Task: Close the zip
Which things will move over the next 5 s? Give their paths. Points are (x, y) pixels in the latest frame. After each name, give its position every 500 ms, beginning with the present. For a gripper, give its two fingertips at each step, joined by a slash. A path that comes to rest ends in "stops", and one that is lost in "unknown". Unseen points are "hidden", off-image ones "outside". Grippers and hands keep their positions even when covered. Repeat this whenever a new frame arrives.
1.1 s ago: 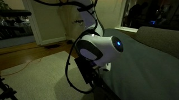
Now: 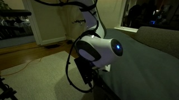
black robot gripper: (102, 86)/(99, 84) (101, 86)/(99, 85) (99, 86)/(98, 85) (101, 89)/(100, 88) (103, 91)/(102, 90) (107, 96)/(106, 96) outside outside outside outside outside

